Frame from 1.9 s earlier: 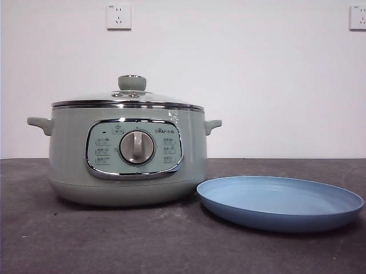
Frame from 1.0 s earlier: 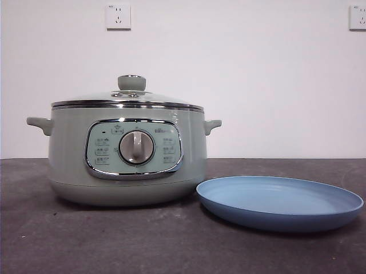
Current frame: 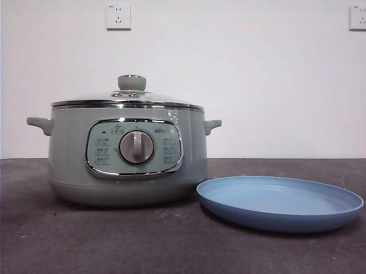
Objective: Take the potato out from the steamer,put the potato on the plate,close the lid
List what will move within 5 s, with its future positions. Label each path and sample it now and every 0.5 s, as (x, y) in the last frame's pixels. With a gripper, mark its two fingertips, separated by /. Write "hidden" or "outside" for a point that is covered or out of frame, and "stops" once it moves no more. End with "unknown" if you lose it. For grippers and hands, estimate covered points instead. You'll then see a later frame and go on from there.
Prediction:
glass lid with knob: (128, 97) (128, 97) (128, 97) (128, 97) (128, 97) (128, 97) (128, 97) (128, 97) (128, 97) (126, 88) (96, 32)
left gripper: outside outside outside outside (84, 41)/(117, 18) (115, 69)/(147, 55) (121, 88)/(156, 76) (118, 91)/(154, 82) (122, 89)/(146, 86) (121, 77)/(142, 75) outside

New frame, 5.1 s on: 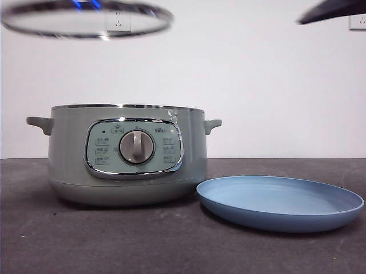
glass lid with knob: (87, 15) hidden hidden hidden hidden hidden hidden (72, 5) (97, 43) (120, 82) (126, 95)
orange-brown potato: hidden hidden hidden hidden (204, 1) (252, 81) (280, 172) (280, 189) stops
left gripper: outside outside outside outside outside outside outside outside outside (115, 70)/(137, 67) (122, 87)/(143, 83)
right gripper: (280, 0)/(299, 22) (176, 2)/(203, 40) (104, 103)/(152, 117) (110, 133)/(152, 141) (170, 32)/(201, 34) (230, 81)/(268, 80) (257, 168)/(298, 167) (254, 183)/(304, 188) (255, 111)/(309, 123) (277, 17)/(328, 34) (292, 0)/(342, 13)

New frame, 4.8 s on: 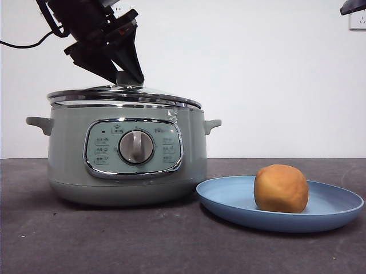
left gripper: (121, 85)/(142, 82) (125, 89)/(145, 86) (124, 88)/(145, 85) (111, 72)/(145, 59) (83, 23)/(113, 0) outside outside outside outside outside outside
right gripper: (292, 0)/(341, 12) (292, 0)/(342, 15) (293, 0)/(344, 19) (294, 0)/(343, 29) (301, 1)/(334, 44) (312, 10)/(336, 44) (323, 26)/(327, 31) stops

